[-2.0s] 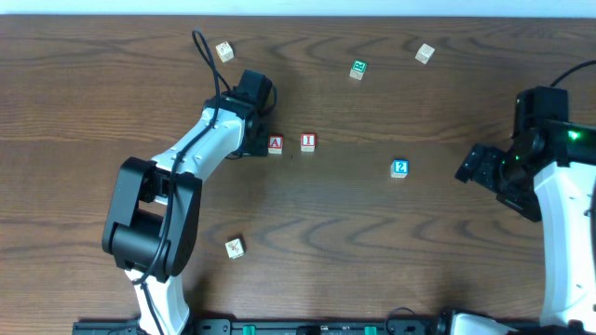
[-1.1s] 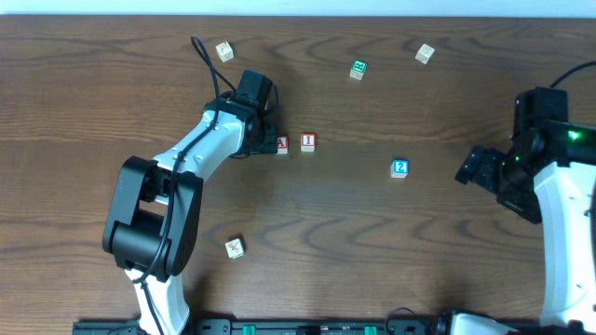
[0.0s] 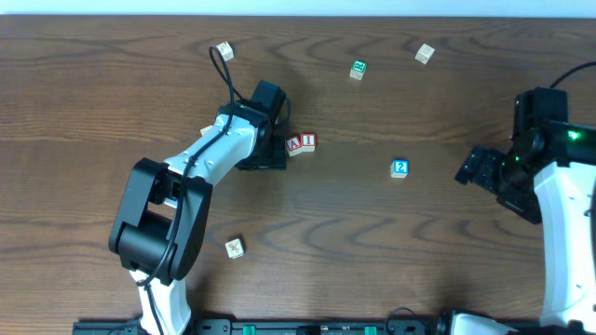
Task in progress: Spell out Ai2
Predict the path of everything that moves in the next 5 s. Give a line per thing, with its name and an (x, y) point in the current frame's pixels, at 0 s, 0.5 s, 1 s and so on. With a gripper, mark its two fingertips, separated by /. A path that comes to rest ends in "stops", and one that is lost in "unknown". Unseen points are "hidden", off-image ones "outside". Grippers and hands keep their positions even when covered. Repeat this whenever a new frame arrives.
robot's left gripper: (258, 163)/(280, 163) (268, 156)/(289, 156) (269, 153)/(290, 153) (267, 153)/(288, 153) (270, 153)/(291, 154) (272, 151)/(293, 152) (270, 150)/(291, 151) (256, 150)/(277, 153) (256, 137)/(277, 140) (261, 139)/(281, 142) (265, 138)/(284, 140)

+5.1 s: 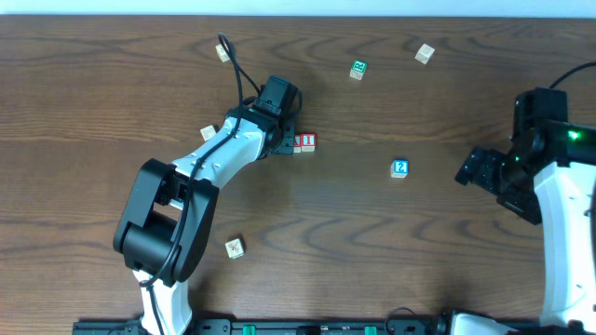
blue number 2 block: (399, 168) (399, 168) (399, 168) hidden (399, 168) (399, 168) (399, 168) (392, 165) (381, 159) hidden (352, 124)
robot's left gripper: (266, 139)/(285, 140) (252, 139)/(272, 141) (198, 111)/(226, 111) (191, 124)/(240, 127) stops
robot's right gripper: (466, 180)/(514, 208) (465, 185)/(514, 212) (409, 188)/(459, 199) (392, 189)/(433, 197) (386, 168)/(427, 174) (384, 173)/(417, 178) (392, 170)/(408, 172) (392, 170)/(402, 171) (367, 155)/(376, 157) (361, 119)/(371, 121) (341, 119)/(351, 120)

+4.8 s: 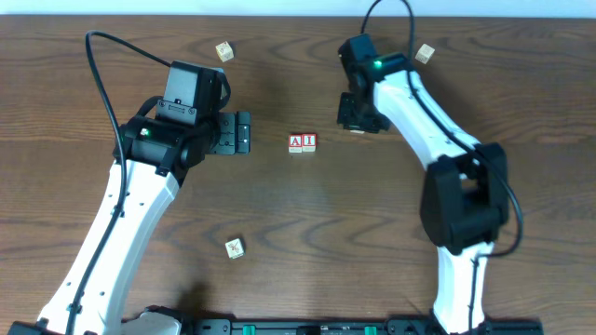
blue number 2 block: (358, 124) (343, 126) (332, 132) (331, 137) (330, 141) stops
robot's right gripper: (354, 125)/(364, 127) (340, 128)/(349, 129) (328, 135)/(338, 136) (325, 145)/(338, 145) (325, 145)/(338, 146) (324, 146)/(340, 148) (325, 134)/(342, 136) (356, 135)/(374, 138) (343, 142)/(363, 145) stops

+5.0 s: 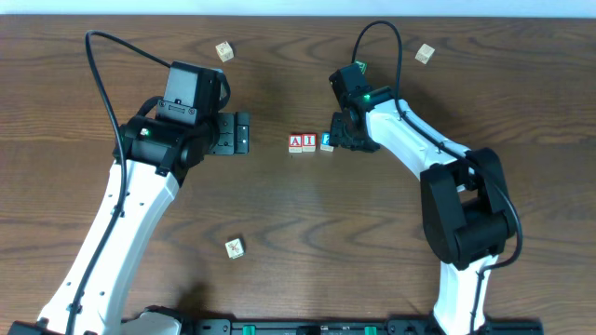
robot's left gripper: (193, 124)/(242, 128) (193, 124)/(242, 128) (193, 124)/(242, 128) (193, 124)/(242, 128) (191, 124)/(240, 127) (202, 129)/(247, 133) (228, 138)/(257, 140) (250, 140)/(279, 144) (251, 138)/(280, 141) (254, 139)/(282, 142) (236, 135)/(264, 137)
robot's right gripper: (340, 139)/(360, 143) (339, 136)/(360, 140) (337, 135)/(358, 138) (331, 136)/(352, 140) (341, 141)/(365, 145) (399, 120)/(439, 129) (425, 131)/(468, 143) stops

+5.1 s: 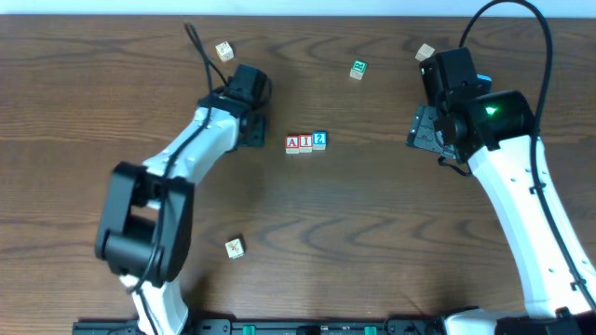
robot's left gripper: (226, 132)/(254, 134) (175, 156)/(221, 162) (128, 200)/(189, 206) (152, 179)/(204, 185) (152, 179)/(205, 186) (122, 190)/(182, 191) (110, 246)/(168, 242) (126, 249)/(178, 245) (138, 254)/(187, 251) (125, 257)/(174, 247) (122, 258)/(171, 246)
robot's right gripper: (426, 132)/(470, 144) (441, 180)/(501, 193) (445, 229)/(504, 240) (416, 199)/(467, 208) (415, 201)/(466, 210) (442, 204)/(496, 216) (462, 222)/(516, 234) (435, 235)/(484, 246) (434, 245)/(481, 261) (451, 241)/(495, 264) (452, 241)/(496, 265)

